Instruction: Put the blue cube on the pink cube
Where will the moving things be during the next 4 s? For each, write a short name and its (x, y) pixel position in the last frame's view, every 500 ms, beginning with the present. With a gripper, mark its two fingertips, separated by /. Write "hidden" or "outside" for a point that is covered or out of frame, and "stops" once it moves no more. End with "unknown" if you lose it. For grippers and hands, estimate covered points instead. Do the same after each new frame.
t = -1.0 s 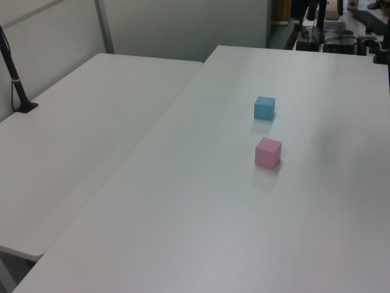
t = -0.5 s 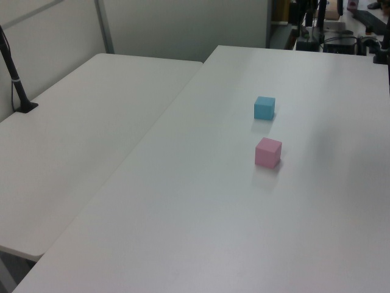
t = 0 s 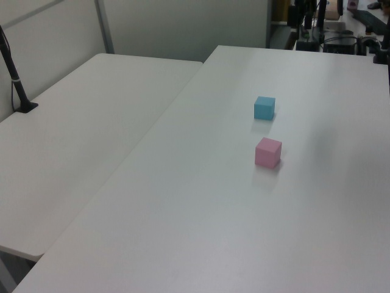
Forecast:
blue cube: (264, 108) (264, 108) (264, 108) (264, 108) (264, 109) (267, 93) (265, 118) (268, 133) (271, 136)
robot gripper: (293, 38)/(307, 29) (289, 45)/(302, 36) (263, 84)/(273, 72) (260, 110)/(267, 97) (260, 114)/(264, 103) (264, 96)/(267, 88) (262, 122)/(266, 111) (266, 138)/(269, 126) (272, 141)/(276, 126)

